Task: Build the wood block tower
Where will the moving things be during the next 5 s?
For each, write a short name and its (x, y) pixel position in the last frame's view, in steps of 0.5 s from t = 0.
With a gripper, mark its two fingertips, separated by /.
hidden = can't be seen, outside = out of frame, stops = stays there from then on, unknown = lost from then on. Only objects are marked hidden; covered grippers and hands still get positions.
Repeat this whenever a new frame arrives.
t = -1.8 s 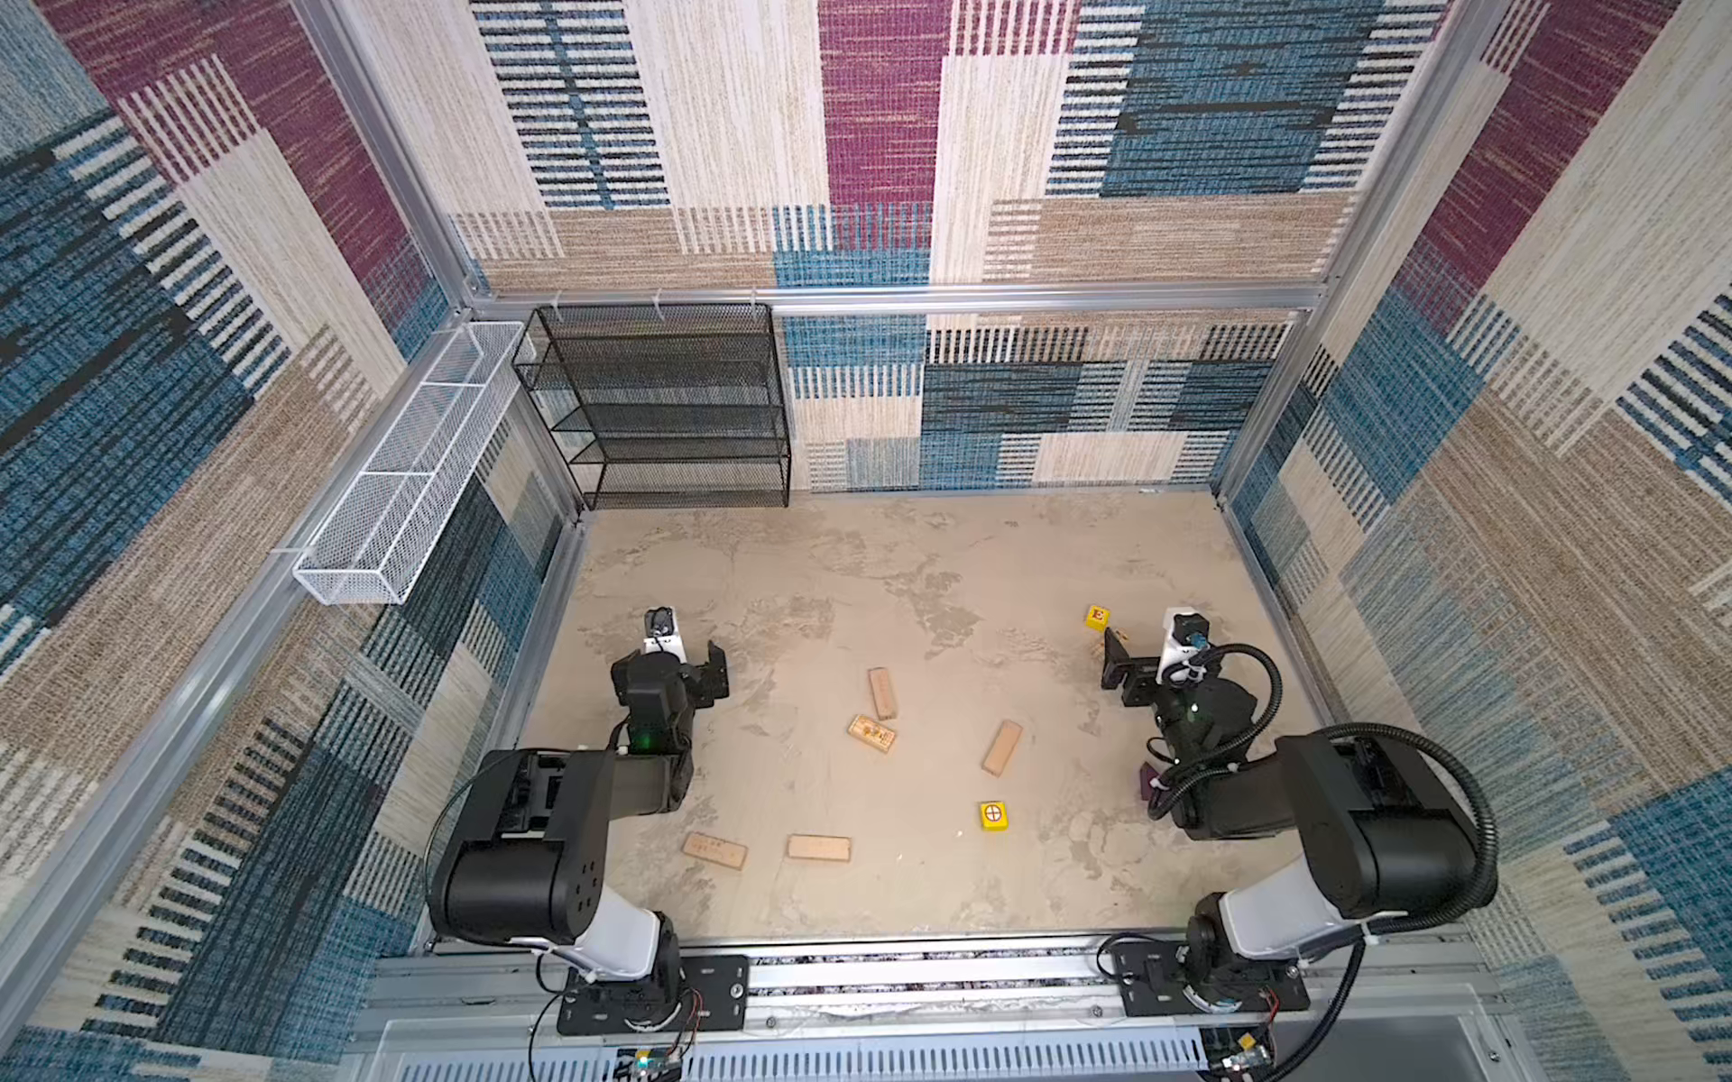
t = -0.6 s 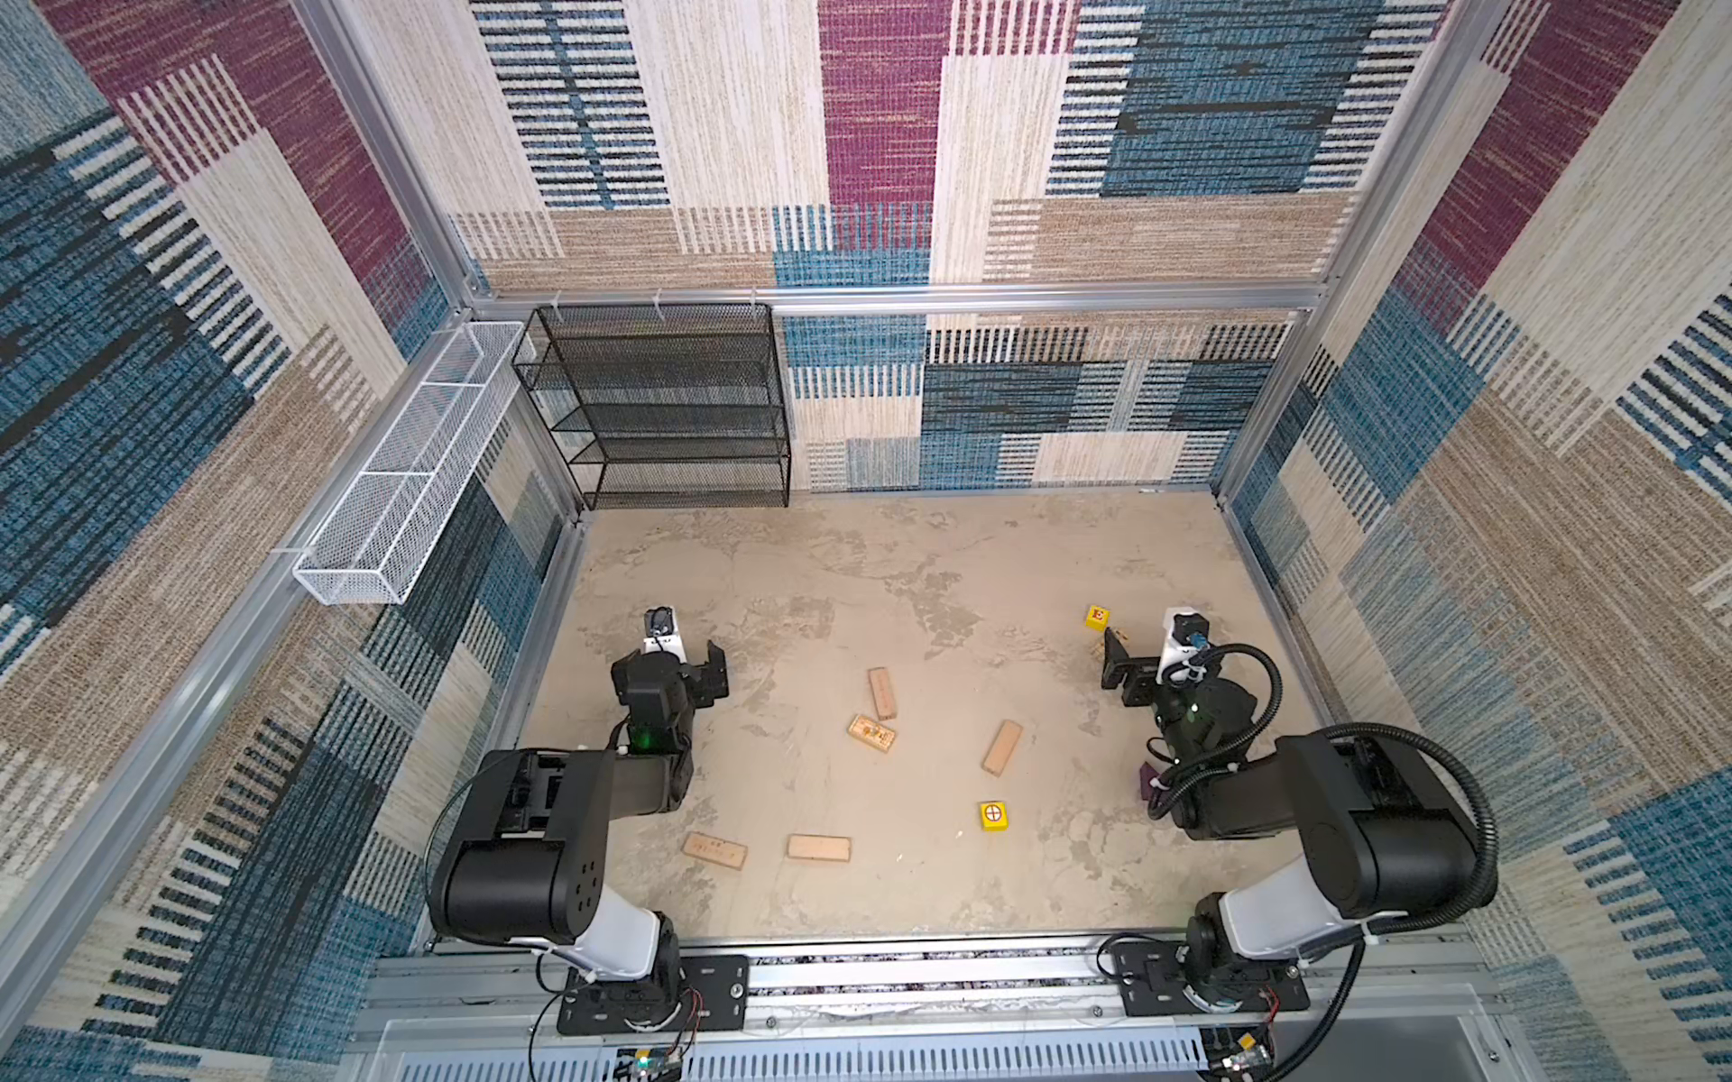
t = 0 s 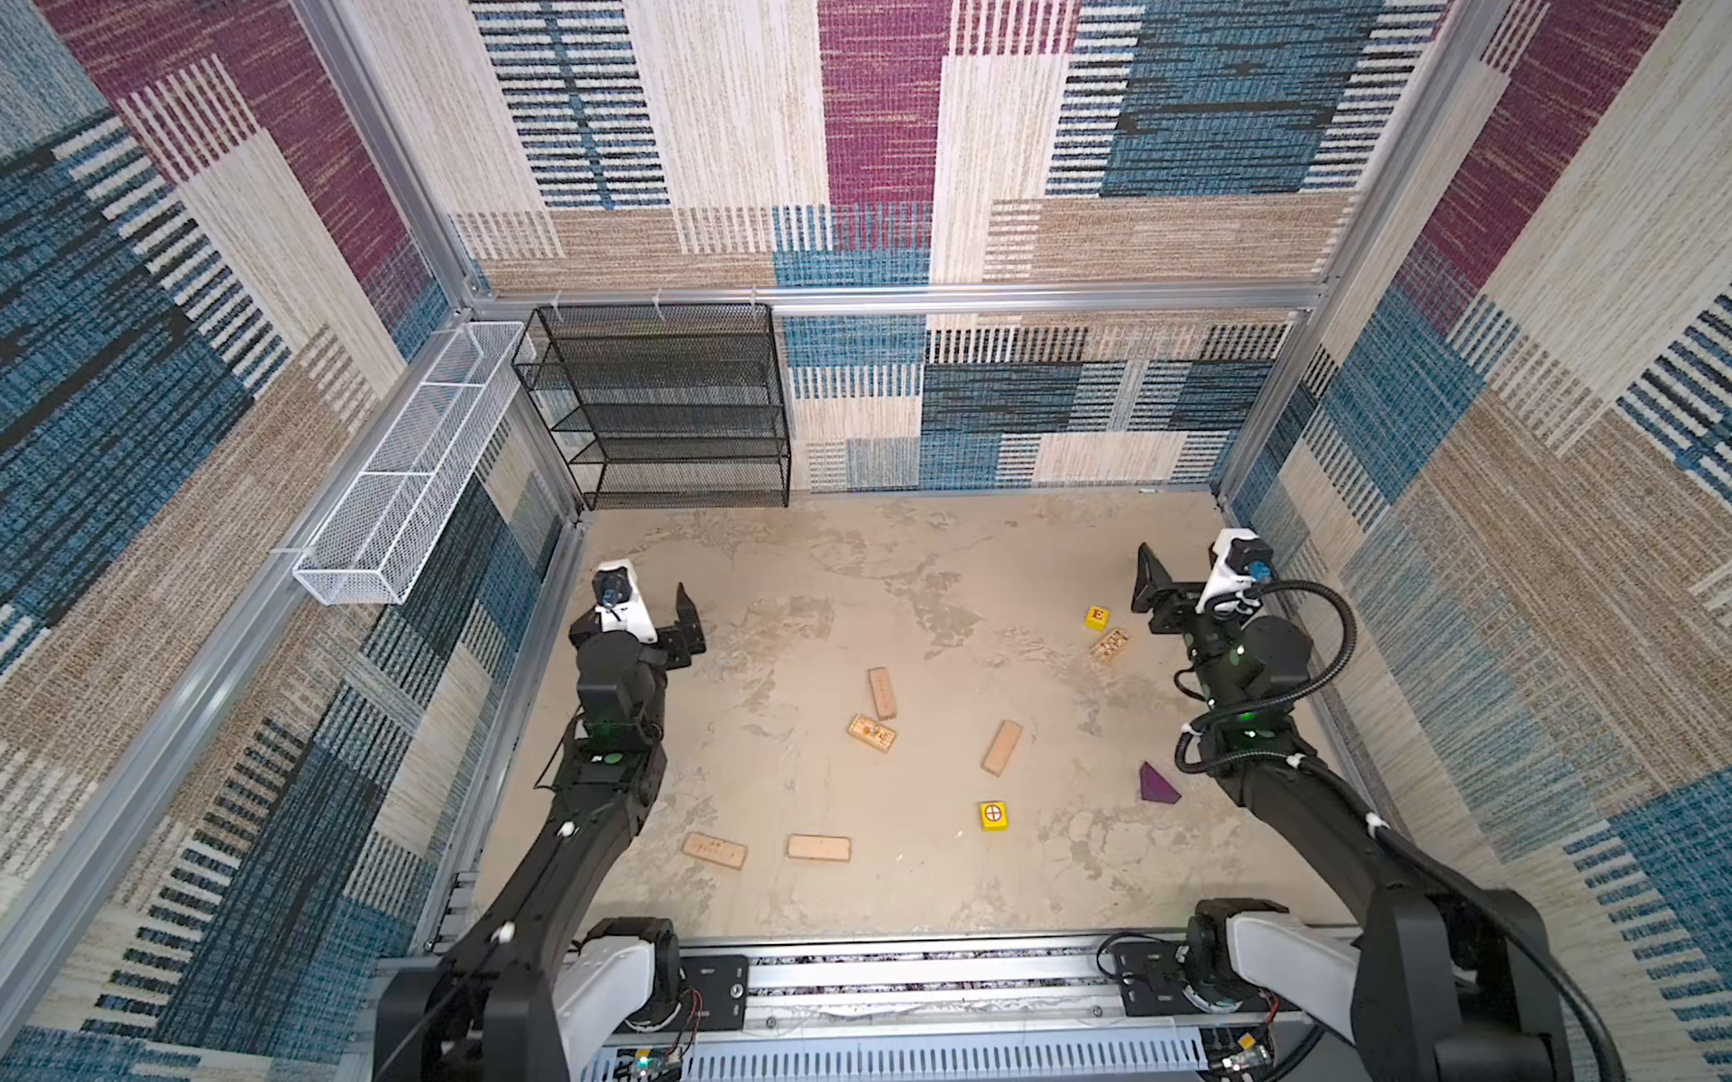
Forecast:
robot's left gripper: (605, 602)/(679, 589) (632, 544)/(715, 546) (677, 669)/(744, 670) (668, 678)/(736, 679) (639, 680)/(715, 679) (630, 685)/(708, 683) stops
robot's right gripper: (1142, 547)/(1206, 547) (1041, 544)/(1090, 533) (989, 609)/(1034, 597) (936, 628)/(976, 614) (900, 648)/(931, 633) (872, 666)/(901, 651) (867, 685)/(901, 668) (865, 697)/(901, 678) (865, 704)/(895, 688) stops

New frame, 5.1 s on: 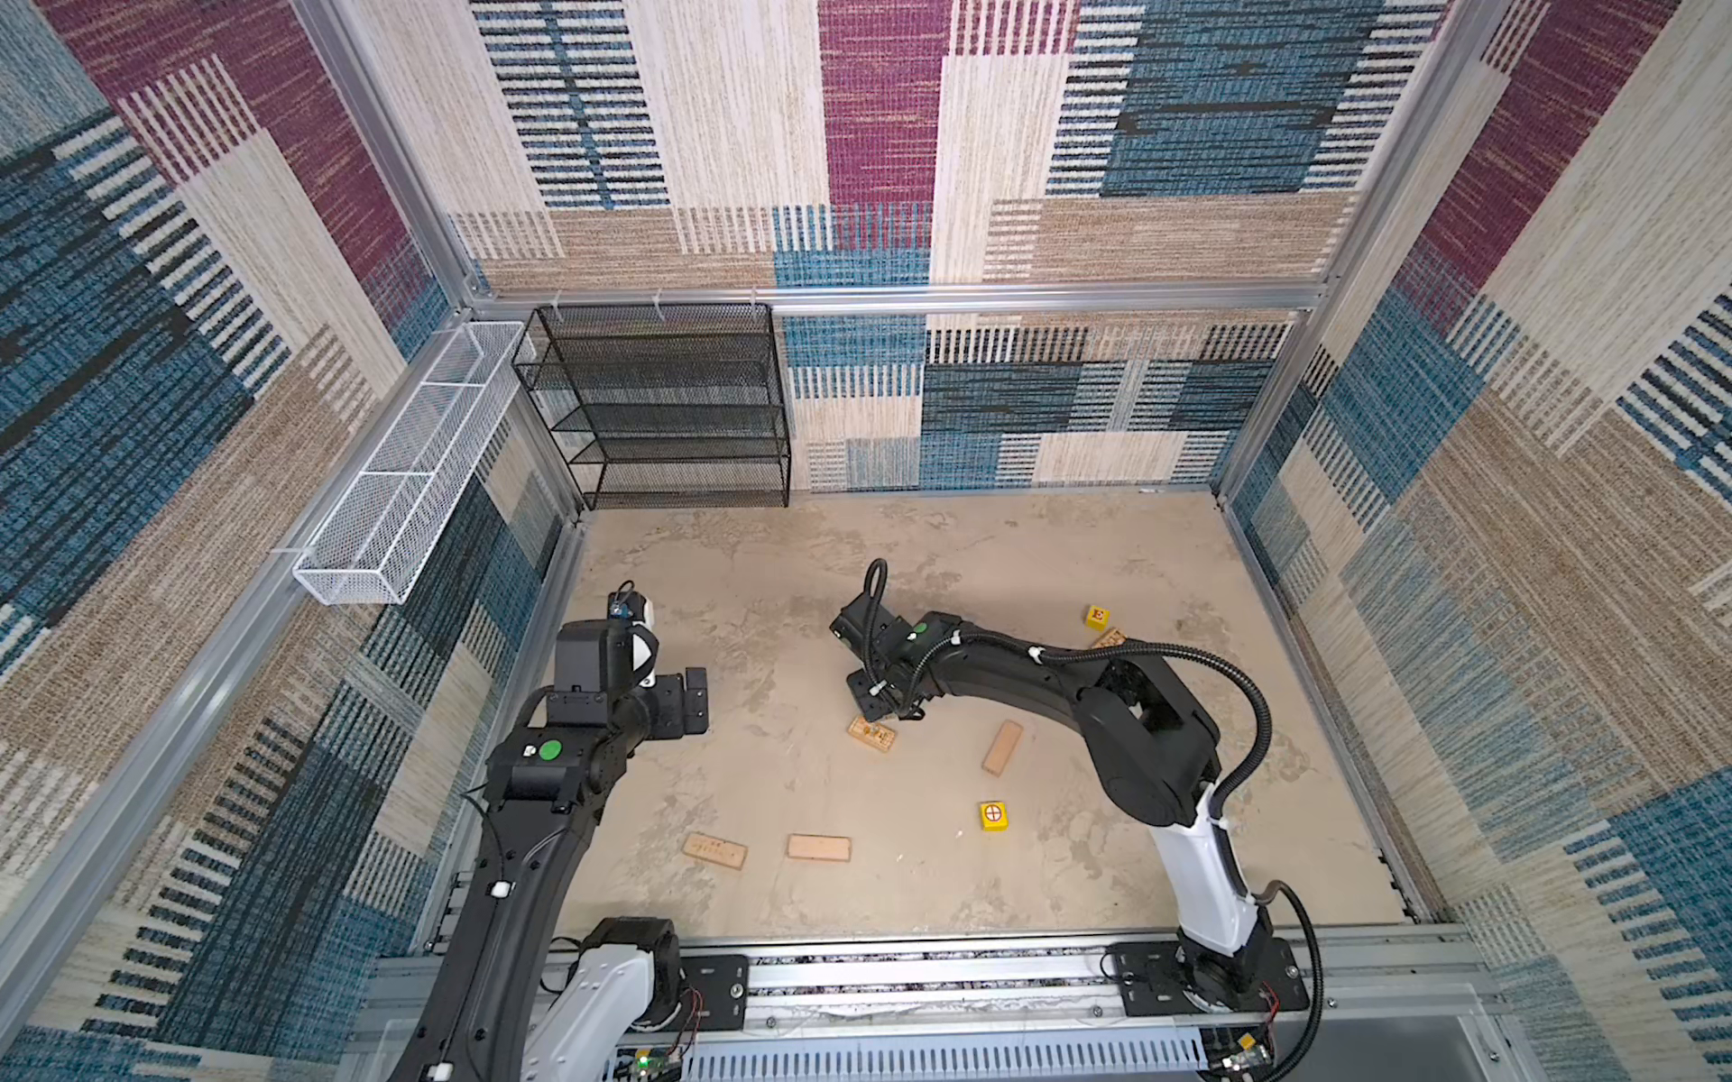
robot's right gripper: (865, 700)/(892, 687) (867, 700)/(888, 689) (870, 701)/(884, 693) (872, 690)/(881, 677) (913, 669)/(916, 654) (938, 652)/(938, 637) (941, 650)/(941, 635) (944, 662)/(942, 640) (942, 662)/(941, 639) (943, 662)/(942, 645) (939, 658)/(939, 624)

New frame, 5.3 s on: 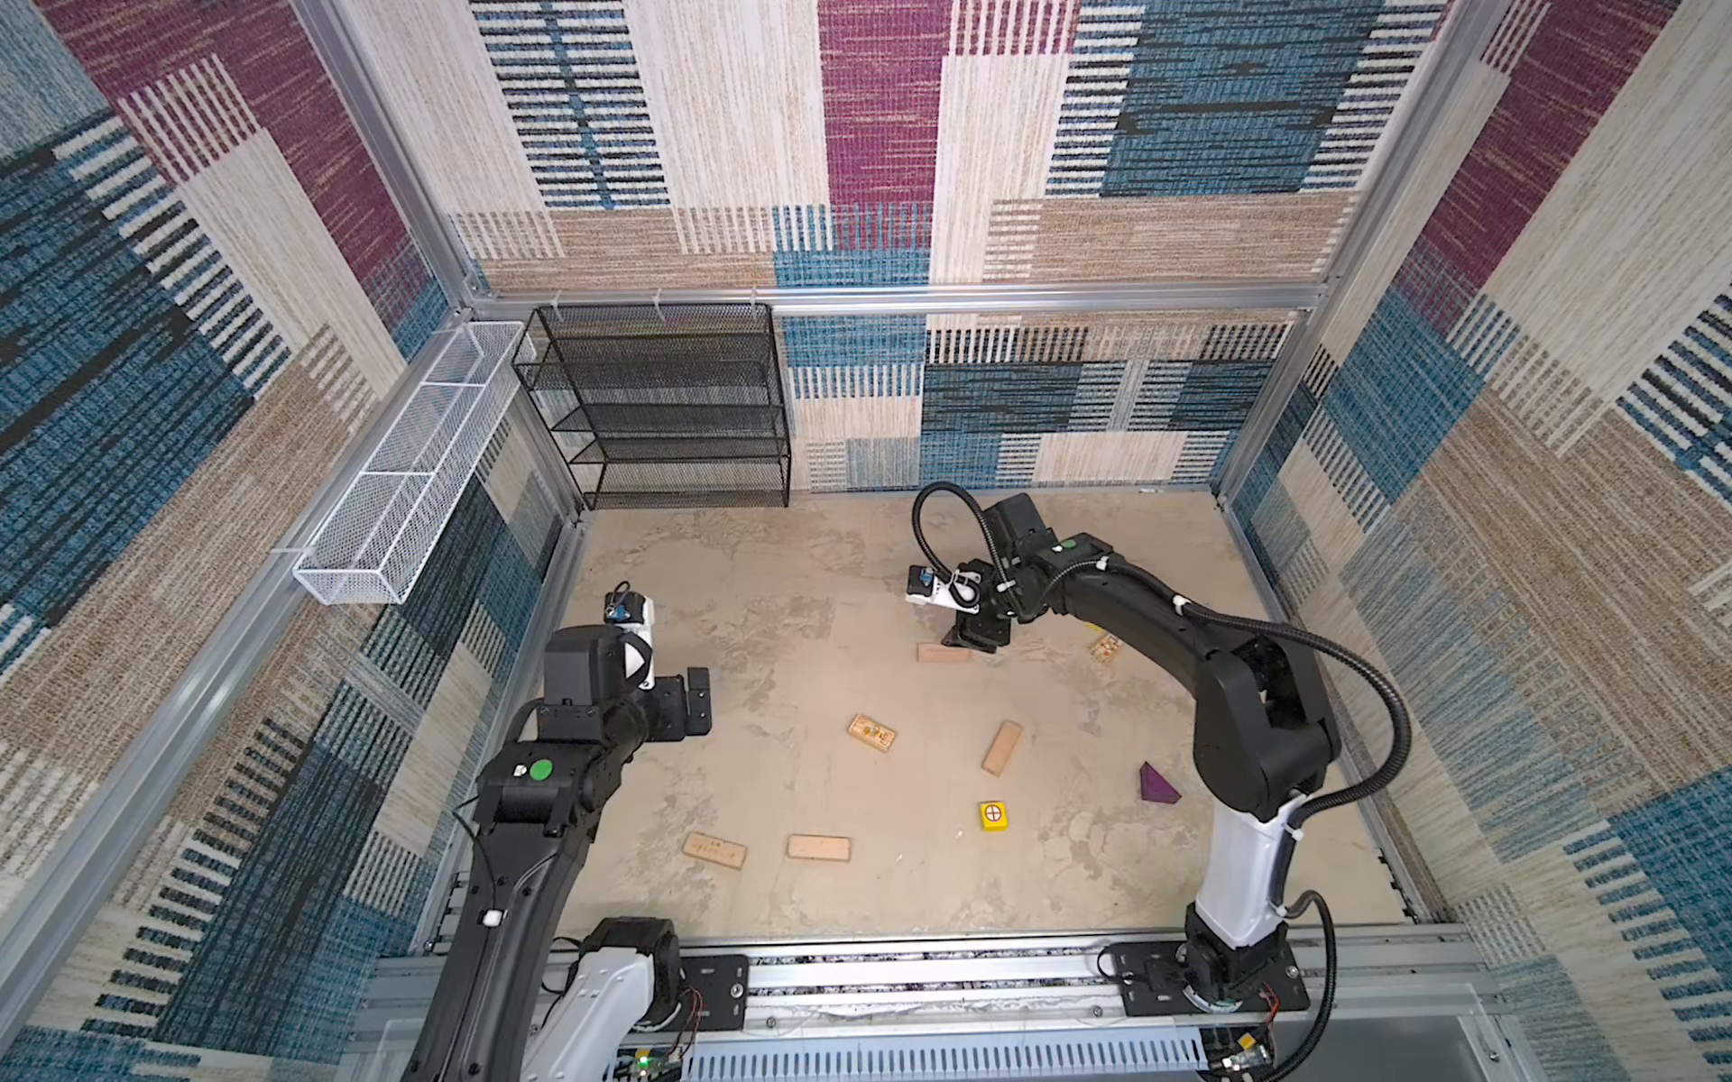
robot's left gripper: (625, 682)/(706, 679) (732, 608)/(793, 619) (920, 617)/(959, 674) (903, 672)/(921, 755) (887, 683)/(900, 769) stops
robot's right gripper: (944, 642)/(948, 600) (948, 599)/(975, 562) (1000, 701)/(1036, 673) (994, 732)/(1027, 700) (992, 773)/(1020, 734) (986, 771)/(1021, 724) (982, 767)/(1014, 717) (986, 773)/(1013, 723) (987, 773)/(1012, 730) (982, 757)/(1013, 722) (966, 726)/(1008, 707)

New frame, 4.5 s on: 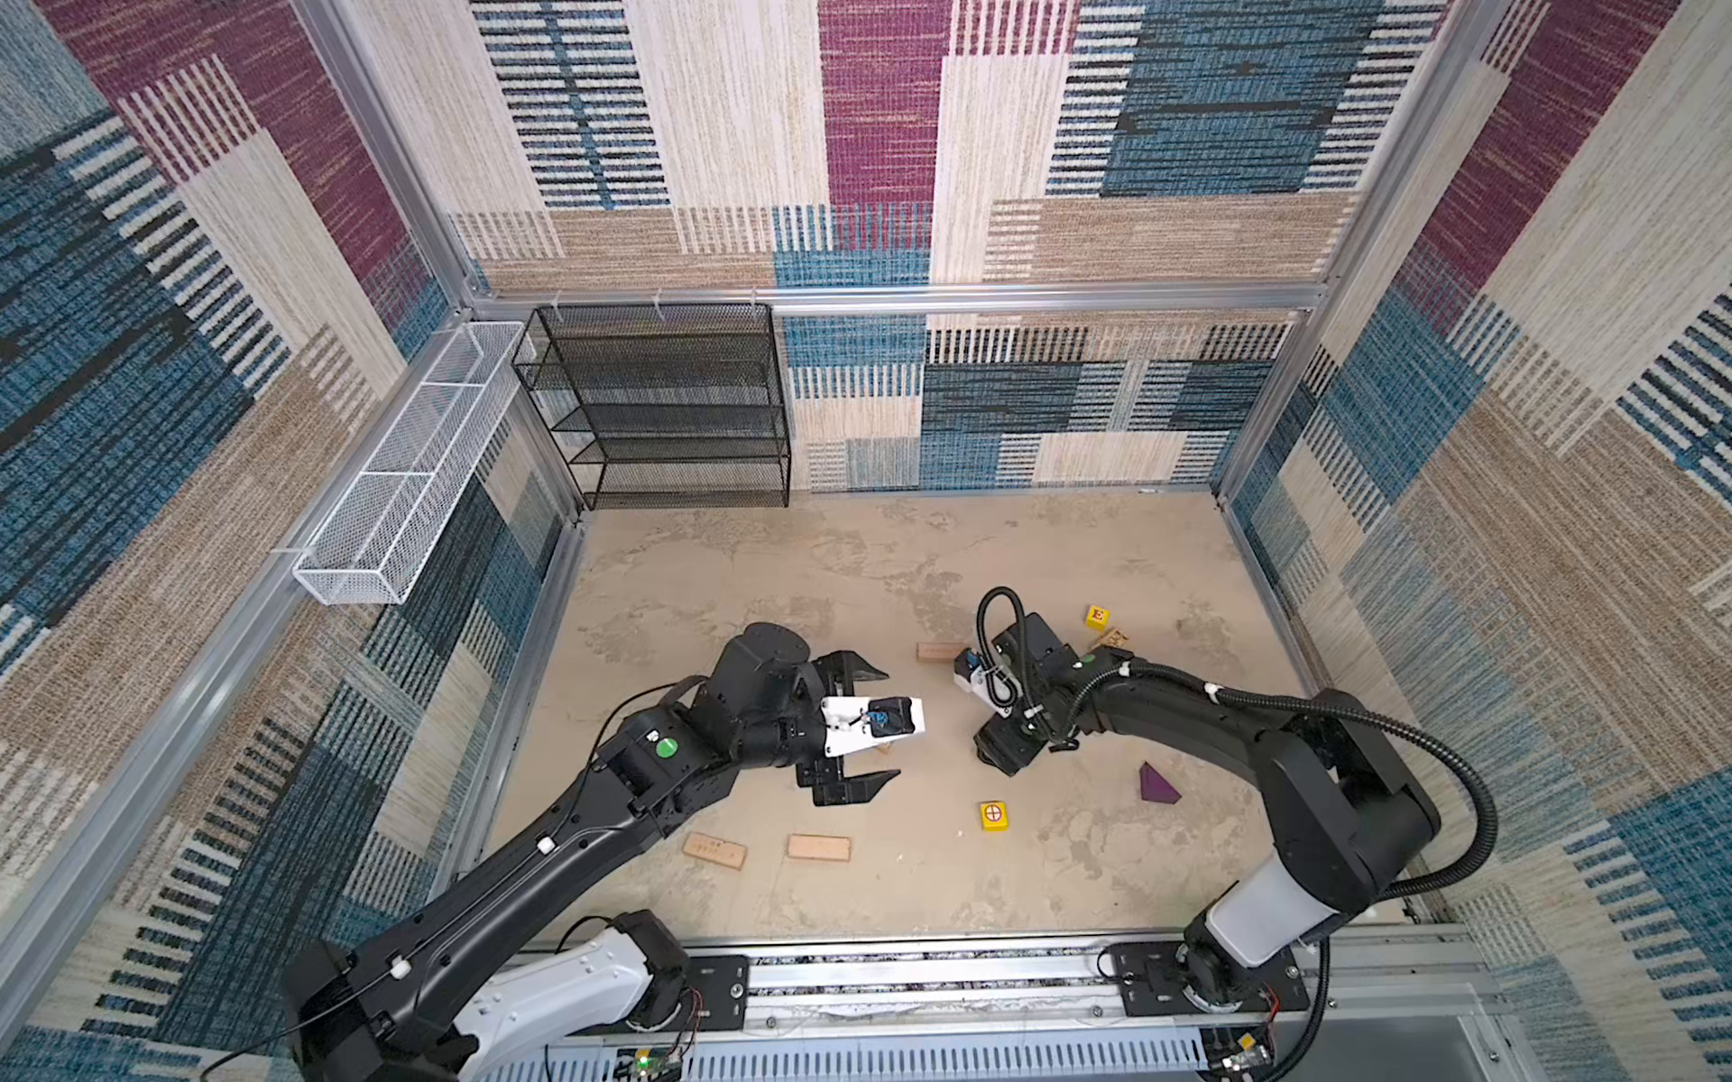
robot's right gripper: (982, 757)/(1013, 722) (966, 726)/(1008, 707) (956, 721)/(1014, 703) (957, 725)/(1009, 698) (965, 722)/(1007, 702) (937, 712)/(983, 704) (927, 693)/(979, 691) (926, 701)/(977, 698) (926, 697)/(974, 694) (924, 684)/(970, 684) (926, 679)/(973, 680)

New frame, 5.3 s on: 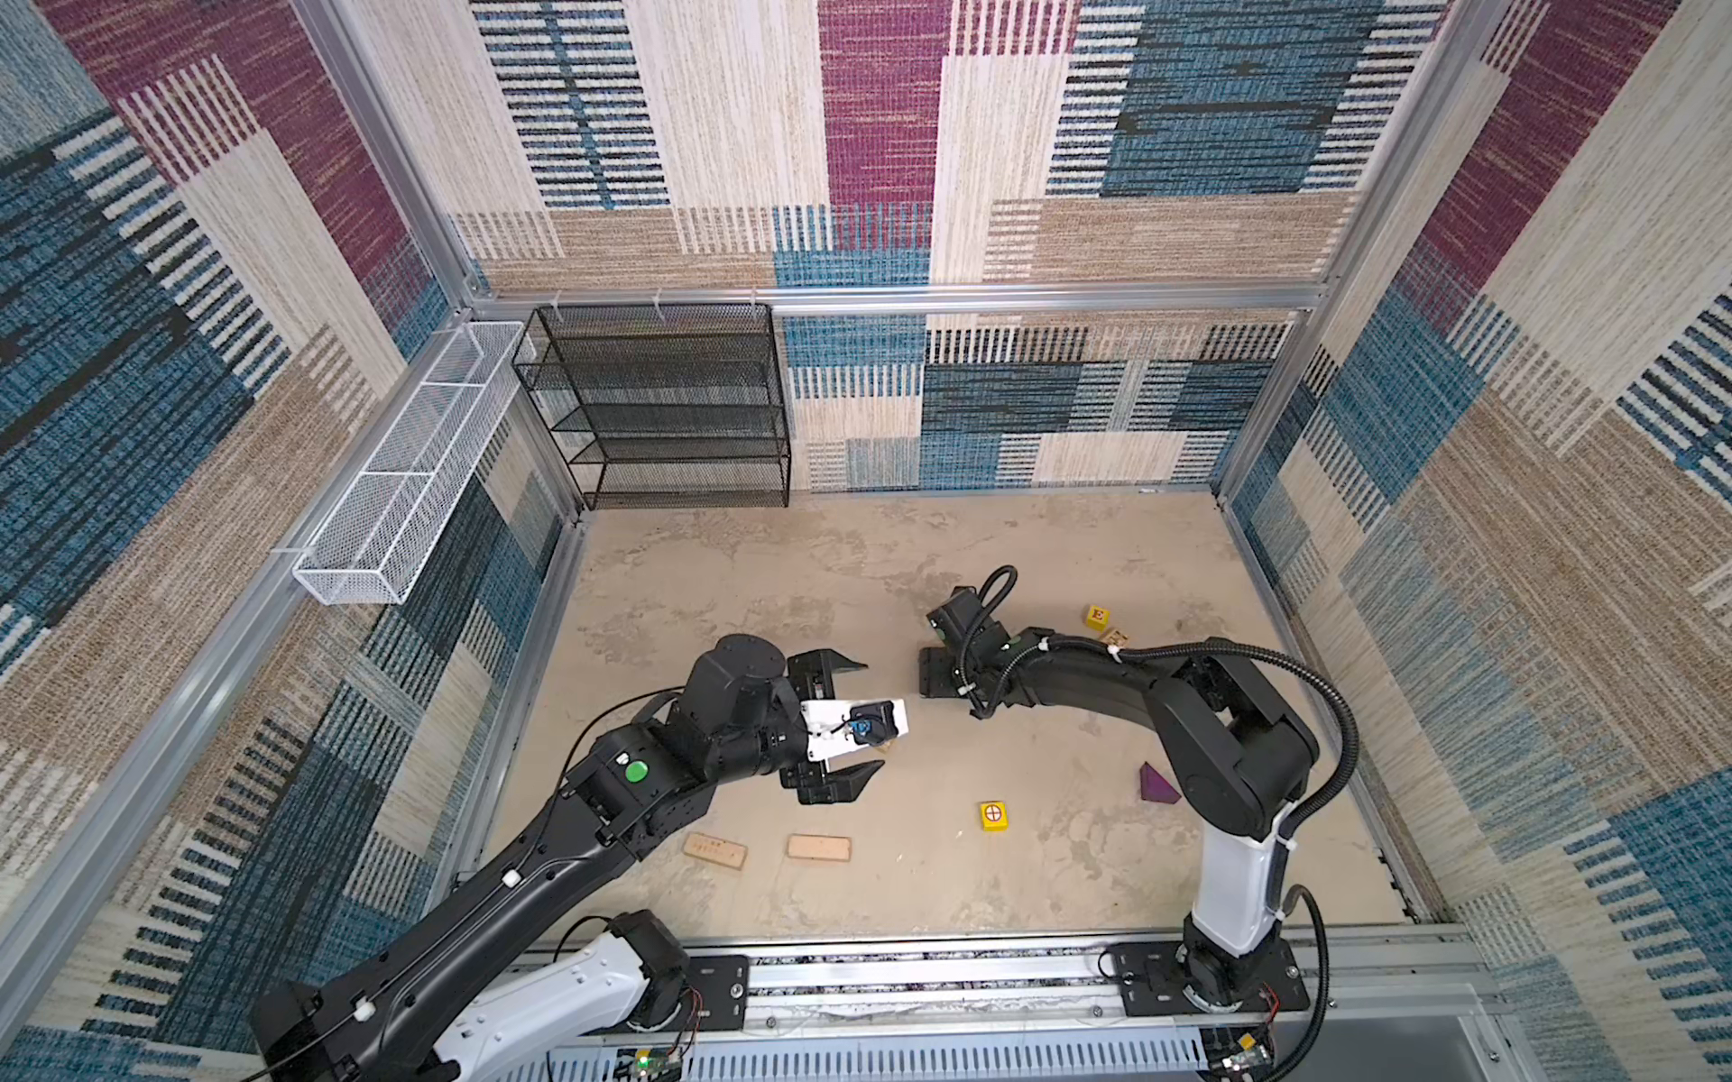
robot's right gripper: (925, 676)/(972, 677) (922, 674)/(969, 674) (922, 678)/(976, 677) (941, 690)/(958, 689) (943, 695)/(946, 695) (946, 690)/(948, 690) (949, 686)/(951, 686) (949, 683)/(950, 683) (949, 682)/(951, 682) (951, 665)/(955, 665) (986, 616)/(1012, 616)

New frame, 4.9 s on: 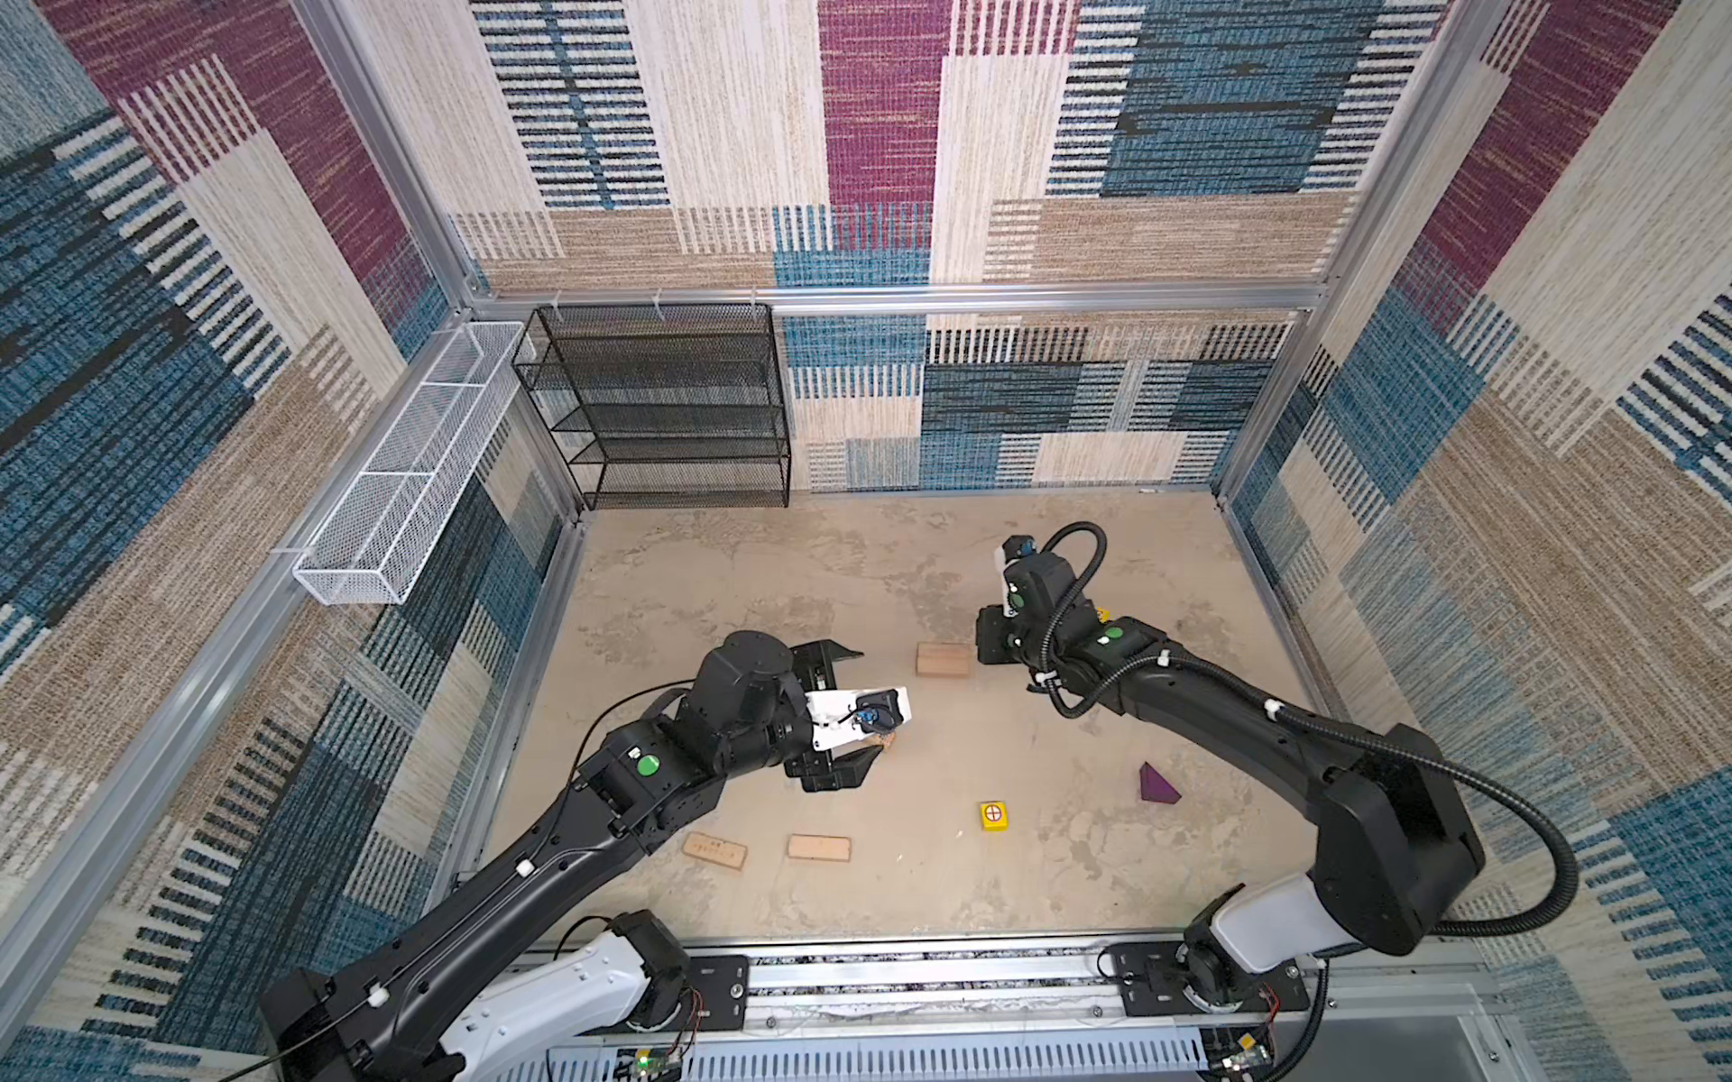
robot's left gripper: (859, 657)/(878, 744) (848, 638)/(875, 722) (833, 616)/(868, 695) (822, 584)/(873, 656) (780, 656)/(848, 698) (744, 726)/(818, 743) (748, 751)/(816, 750) (732, 755)/(803, 751) stops
robot's right gripper: (978, 624)/(989, 623) (1002, 603)/(1063, 614) (1032, 613)/(1072, 623) (1029, 608)/(1067, 607) (941, 651)/(973, 634) (898, 690)/(929, 664) (874, 726)/(901, 698) (868, 729)/(894, 703) (865, 741)/(890, 715) stops

